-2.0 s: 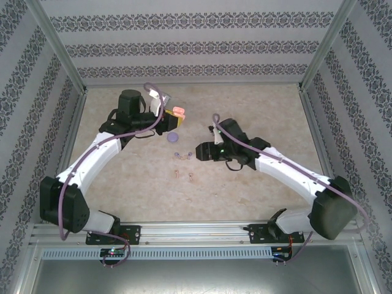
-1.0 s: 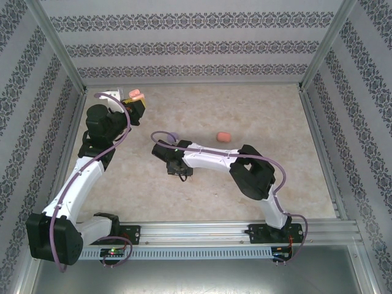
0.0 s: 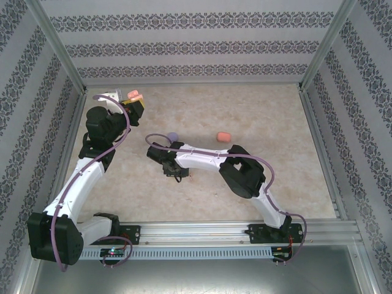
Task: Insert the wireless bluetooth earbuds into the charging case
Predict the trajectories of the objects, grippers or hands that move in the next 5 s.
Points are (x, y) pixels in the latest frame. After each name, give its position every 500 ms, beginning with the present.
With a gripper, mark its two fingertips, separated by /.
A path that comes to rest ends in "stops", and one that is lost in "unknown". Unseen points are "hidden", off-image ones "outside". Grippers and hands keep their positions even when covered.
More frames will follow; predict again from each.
round pink charging case: (135, 96) (135, 97) (137, 97) (140, 97) (159, 109) (182, 118) (193, 116) (195, 113) stops
robot's left gripper: (138, 100)/(141, 100) (138, 101)/(141, 101) (140, 101)/(143, 101) (143, 101)/(146, 101) (161, 114)/(164, 116) (184, 125)/(187, 129) (196, 118)/(198, 122) (197, 116)/(199, 120) stops
robot's right gripper: (175, 172)/(181, 172) (176, 172)/(181, 172) (177, 170)/(180, 171) (182, 150)/(185, 150) (205, 125)/(208, 125) (213, 105)/(216, 104) (204, 109)/(207, 107) (200, 108)/(203, 106) (199, 111)/(201, 109) stops

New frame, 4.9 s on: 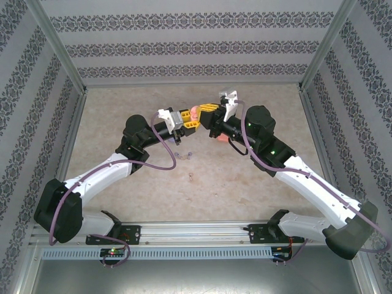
robot's right gripper: (198, 110)/(200, 108) (197, 110)/(199, 109) (197, 112)/(198, 111) (197, 114)/(198, 113) (196, 117)/(198, 115) (194, 119)/(203, 113) (188, 124)/(208, 114) (213, 112)/(233, 108) (218, 122)/(218, 122) (209, 117)/(210, 117) (203, 119)/(204, 119)

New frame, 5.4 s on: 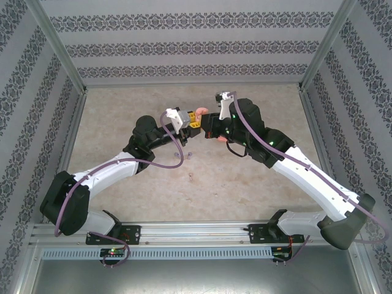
round pink charging case: (202, 115) (187, 111) (173, 107) (159, 103) (149, 102) (147, 103) (146, 104) (146, 104) (147, 104) (149, 103) (154, 102)
pink earbud: (198, 116) (185, 113) (171, 109) (157, 106) (148, 105) (146, 106) (145, 107) (145, 107) (146, 107) (147, 106) (153, 105)
robot's left gripper: (203, 117)/(205, 121) (197, 118)/(200, 122) (177, 108)/(180, 112) (161, 105)/(165, 108) (151, 104)/(155, 106) (150, 105)/(154, 107) (149, 106)/(153, 108) (149, 106)/(153, 108) (150, 106)/(154, 108) (151, 105)/(155, 108) (155, 104)/(159, 107)
robot's right gripper: (201, 118)/(201, 118) (219, 133)/(225, 133) (204, 159)/(219, 160) (189, 172)/(203, 172) (187, 173)/(197, 173) (187, 174)/(195, 174) (187, 174)/(194, 174) (187, 174)/(192, 174) (190, 174)/(194, 174) (194, 159)/(198, 160) (201, 133)/(206, 133)

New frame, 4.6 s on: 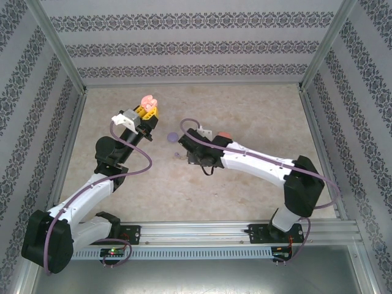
round pink charging case: (149, 103) (155, 102) (168, 106) (182, 109) (184, 109) stops
pink earbud: (148, 106) (154, 105) (167, 108) (180, 111) (183, 112) stops
robot's left gripper: (151, 105)/(155, 107) (157, 104)/(161, 107) (173, 110)/(176, 113) (186, 112)/(188, 116) (187, 111)/(190, 115) stops
robot's right gripper: (196, 155)/(200, 155) (202, 127)/(206, 127) (198, 104)/(202, 104) (193, 99)/(197, 100) (189, 100)/(193, 101) (188, 103)/(192, 104) (187, 104)/(190, 104) (191, 103)/(194, 103) (190, 100)/(193, 101) (189, 101)/(192, 101) (189, 103)/(191, 103)

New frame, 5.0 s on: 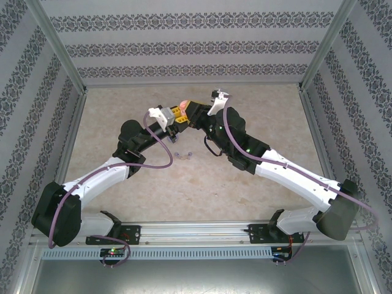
round pink charging case: (186, 108) (186, 108) (189, 108) (194, 117) (198, 122) hidden hidden hidden hidden (206, 135) (206, 135)
pink earbud: (184, 111) hidden (187, 111) (192, 120) (195, 124) hidden hidden hidden hidden hidden hidden
pink earbud: hidden hidden (193, 110) (198, 119) (202, 124) hidden hidden hidden hidden hidden hidden
robot's left gripper: (188, 110)/(191, 114) (189, 111)/(192, 115) (191, 111)/(194, 115) (195, 119)/(197, 123) (198, 126)/(200, 130) (204, 128)/(205, 132) (204, 122)/(206, 124) (210, 128)/(213, 128) (208, 138)/(211, 137) (200, 138)/(209, 137) (195, 122)/(208, 121)
robot's right gripper: (188, 103)/(191, 103) (186, 102)/(195, 104) (200, 94)/(213, 97) (209, 94)/(212, 95) (197, 109)/(197, 109) (209, 122)/(209, 122) (239, 131)/(245, 134) (239, 138)/(253, 146) (240, 137)/(254, 145) (243, 136)/(258, 145) (243, 138)/(259, 147)

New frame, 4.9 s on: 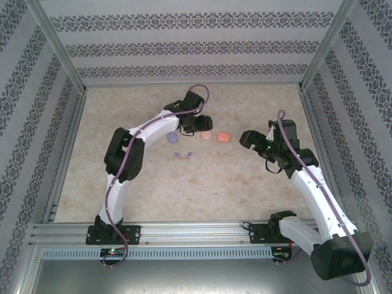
round purple charging case: (173, 137) (173, 137) (173, 137) (173, 137) (173, 137) (173, 137) (173, 137) hidden hidden hidden (214, 134)
robot's left gripper: (197, 129)/(209, 128) (177, 106)/(198, 108) (145, 106)/(167, 104) (128, 111)/(148, 102) (118, 121)/(135, 108) (119, 120)/(136, 107) (118, 120)/(134, 107) (120, 118)/(136, 105) (120, 121)/(136, 108) (130, 128)/(144, 117) (160, 128)/(172, 122)
robot's right gripper: (243, 139)/(260, 148) (233, 139)/(251, 146) (206, 135)/(225, 138) (180, 132)/(199, 131) (169, 136)/(185, 128) (168, 138)/(181, 129) (167, 142)/(179, 133) (169, 141)/(178, 134) (169, 141)/(177, 136) (182, 127)/(191, 127) (215, 134)/(222, 140)

